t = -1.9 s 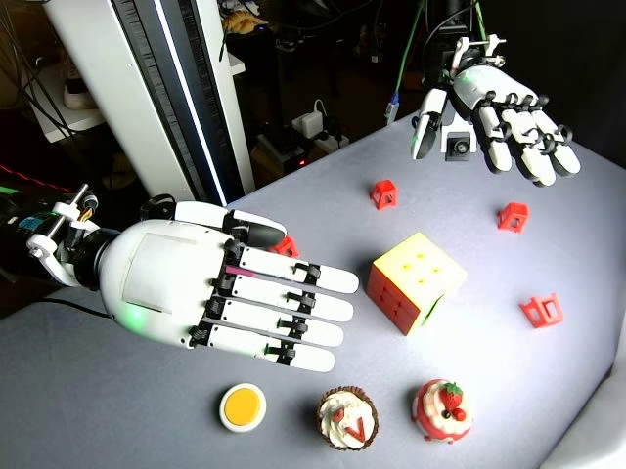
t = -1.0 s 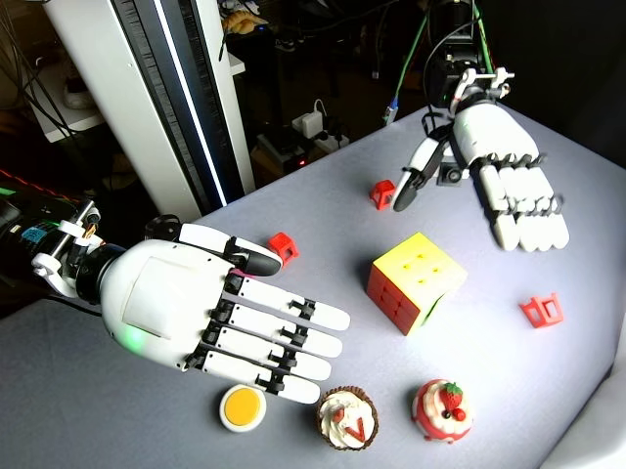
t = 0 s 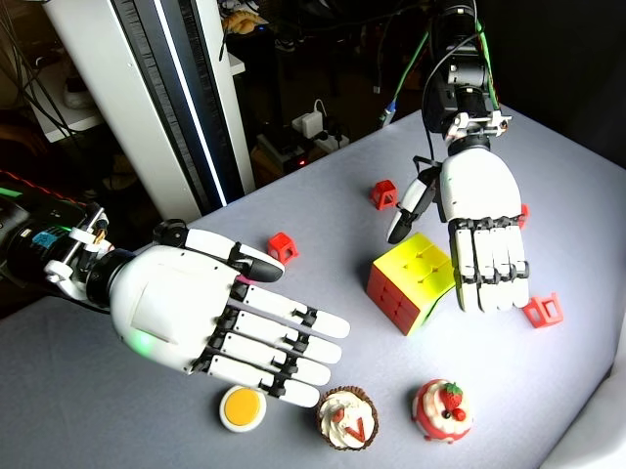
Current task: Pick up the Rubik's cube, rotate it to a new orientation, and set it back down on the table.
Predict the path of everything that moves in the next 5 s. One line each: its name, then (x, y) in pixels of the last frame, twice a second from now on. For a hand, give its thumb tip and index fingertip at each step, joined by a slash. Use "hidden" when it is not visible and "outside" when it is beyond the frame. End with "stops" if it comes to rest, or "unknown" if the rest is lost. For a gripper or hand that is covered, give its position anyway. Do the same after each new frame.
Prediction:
Rubik's cube: (416, 282) (416, 282) (414, 281) (420, 279) (422, 275) (419, 268) (416, 257) (416, 247) (417, 240) stops
left robot hand: (280, 273)/(346, 329) (280, 274)/(344, 332) (280, 274)/(344, 332) (280, 275)/(346, 329) (282, 270)/(352, 311) (284, 275)/(386, 294) (315, 287)/(405, 311) (340, 279)/(421, 309) (357, 270)/(431, 303) (361, 261)/(432, 292) (364, 252)/(433, 281)
right robot hand: (393, 240)/(469, 309) (388, 248)/(457, 315) (395, 247)/(450, 312) (402, 243)/(453, 308) (404, 235)/(455, 302) (401, 227)/(454, 291) (391, 219)/(444, 277) (391, 206)/(448, 258) (391, 199)/(452, 247) stops

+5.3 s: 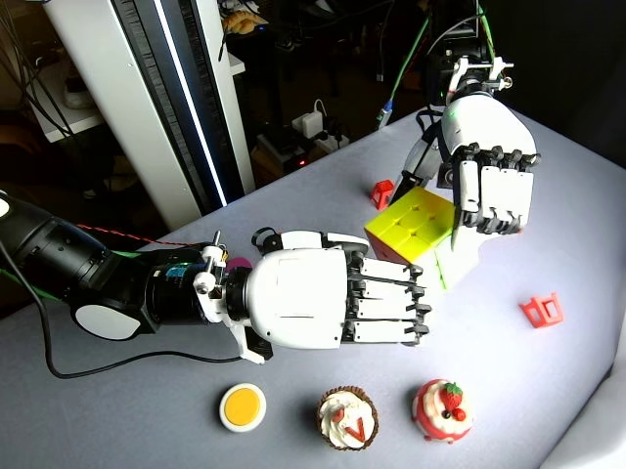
Rubik's cube: (422, 239) (425, 241) (428, 242) (431, 241) (432, 239) (433, 237) (434, 237) (438, 236) (442, 235) (429, 246) (414, 259)
left robot hand: (367, 247)/(433, 275) (365, 234)/(437, 257) (362, 222)/(441, 240) (359, 221)/(436, 239) (354, 233)/(425, 254) (351, 230)/(415, 249) (345, 219)/(400, 235) (337, 211)/(391, 222) (329, 202)/(381, 209) (323, 195)/(374, 205) (318, 191)/(367, 205)
right robot hand: (393, 202)/(458, 249) (394, 204)/(456, 247) (394, 205)/(454, 245) (394, 205)/(450, 242) (395, 202)/(445, 236) (394, 202)/(443, 236) (392, 202)/(440, 236) (393, 203)/(440, 232) (395, 203)/(441, 228) (386, 209)/(436, 236) (375, 218)/(422, 249)

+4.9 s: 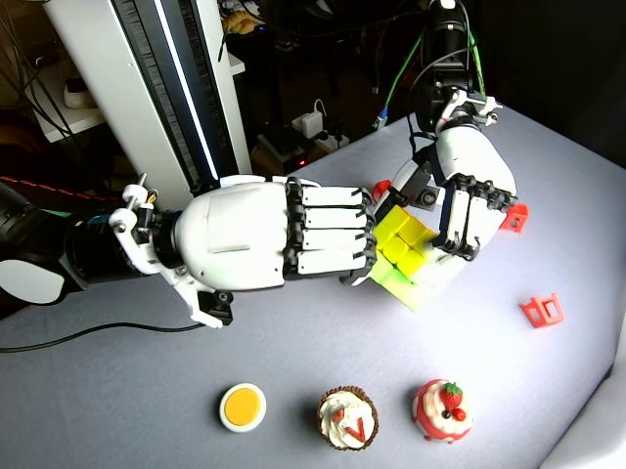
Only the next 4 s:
Rubik's cube: (416, 257) (417, 254) (429, 248) (443, 245) (450, 243) (445, 241) (440, 239) stops
left robot hand: (319, 190)/(368, 203) (318, 192)/(366, 207) (318, 193)/(367, 207) (319, 194)/(367, 208) (319, 195)/(368, 209) (319, 195)/(367, 210) (319, 195)/(367, 211) (312, 184)/(378, 201) (304, 170)/(392, 188)
right robot hand: (378, 215)/(430, 245) (380, 219)/(423, 244) (386, 208)/(439, 232) (386, 192)/(455, 223) (379, 179)/(453, 216) (361, 170)/(424, 215) (342, 160)/(394, 214) (375, 140)/(450, 172) (421, 118)/(527, 119)

